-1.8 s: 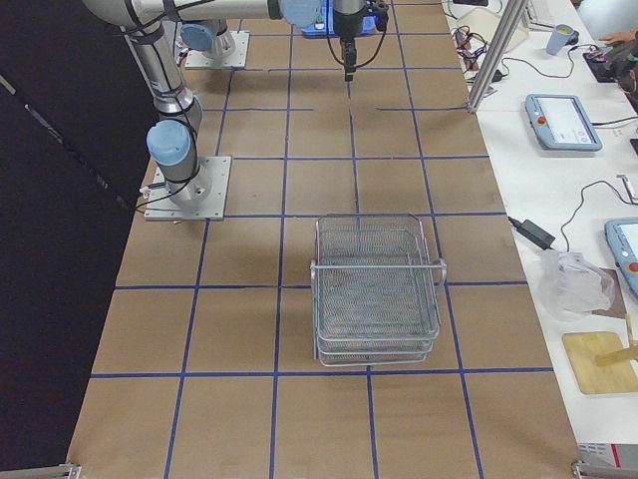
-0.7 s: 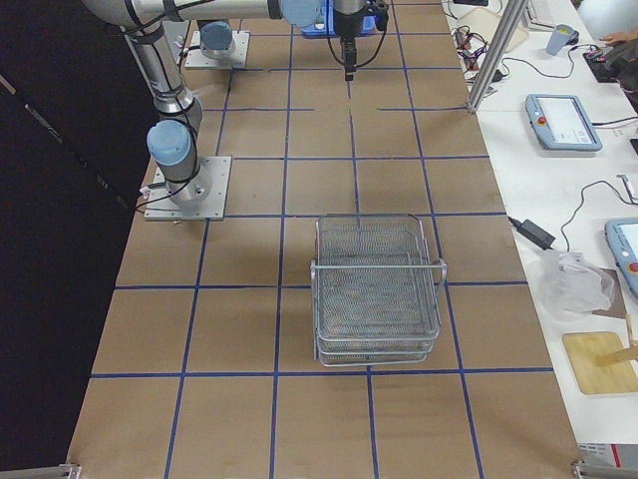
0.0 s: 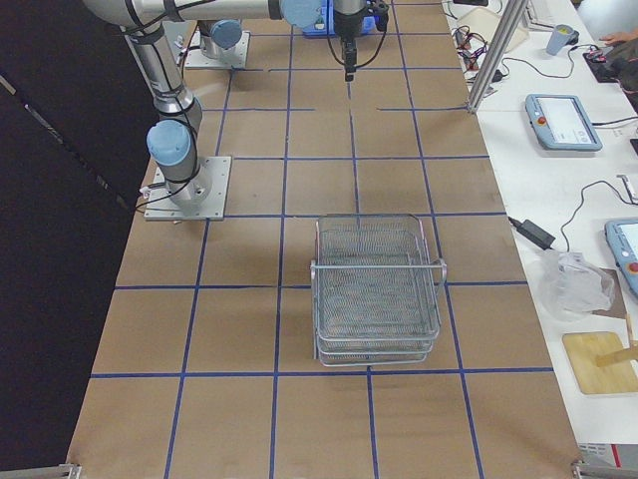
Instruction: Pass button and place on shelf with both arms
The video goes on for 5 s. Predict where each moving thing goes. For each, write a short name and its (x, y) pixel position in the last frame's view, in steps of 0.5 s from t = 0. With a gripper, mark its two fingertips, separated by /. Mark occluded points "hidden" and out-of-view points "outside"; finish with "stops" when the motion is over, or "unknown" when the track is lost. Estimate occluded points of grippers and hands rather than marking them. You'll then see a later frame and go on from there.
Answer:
robot's left gripper: outside (362, 5)/(345, 11) (356, 12)/(340, 16) (349, 15)/(337, 19) (350, 17)/(338, 20) (348, 19)/(341, 20) (355, 17)/(348, 18) (359, 16)/(350, 16) (351, 25)/(341, 24) (347, 30)/(335, 29) (335, 32)/(323, 31)
robot's right gripper: (346, 61)/(349, 81) (346, 62)/(349, 82) (346, 62)/(349, 82) (346, 63)/(349, 83) (346, 63)/(349, 83) (347, 62)/(350, 82) (349, 60)/(352, 80) (351, 60)/(355, 81) (336, 66)/(351, 86) (333, 60)/(354, 81) (327, 53)/(356, 64)

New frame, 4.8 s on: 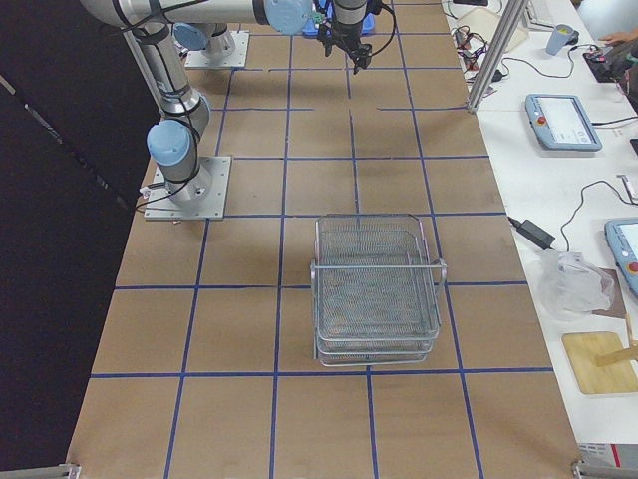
robot's left gripper: (340, 32)/(327, 31) (331, 32)/(317, 31) (326, 34)/(313, 33) (323, 32)/(309, 30) stops
robot's right gripper: (330, 56)/(355, 72) (319, 48)/(351, 51) (298, 37)/(331, 33) (290, 28)/(323, 24) (287, 36)/(318, 31) (288, 28)/(319, 24) (288, 22)/(319, 17) (290, 19)/(321, 15) (290, 19)/(321, 17) (290, 21)/(320, 20) (297, 23)/(318, 22)

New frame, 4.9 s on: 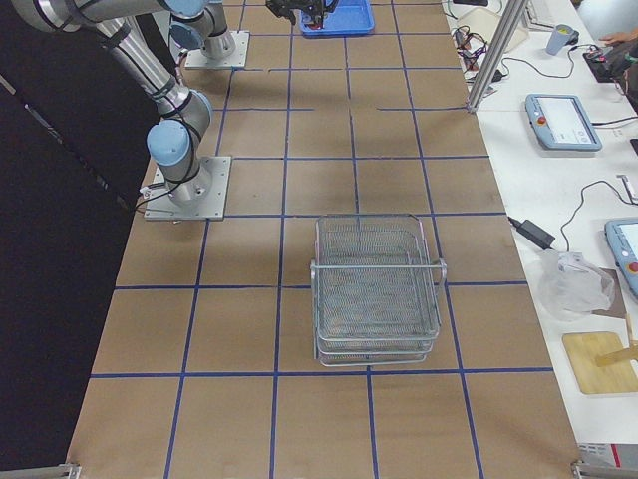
red-capped push button: (313, 21) (311, 20) (310, 19) (324, 41) (352, 82) (378, 139) (392, 209) (381, 218) (370, 227) (361, 235) (361, 235)
robot's left gripper: (322, 29)/(308, 28) (322, 27)/(308, 25) (326, 24)/(305, 22) (335, 15)/(304, 14) (351, 5)/(324, 9) outside outside outside outside stops
robot's right gripper: (296, 23)/(318, 22) (302, 23)/(316, 22) (303, 23)/(316, 22) (303, 23)/(316, 22) (326, 52)/(339, 52) (375, 150)/(388, 153) (379, 221)/(392, 226) (366, 235)/(379, 241) (352, 224)/(379, 240) (352, 172)/(379, 190) (350, 91)/(371, 107)

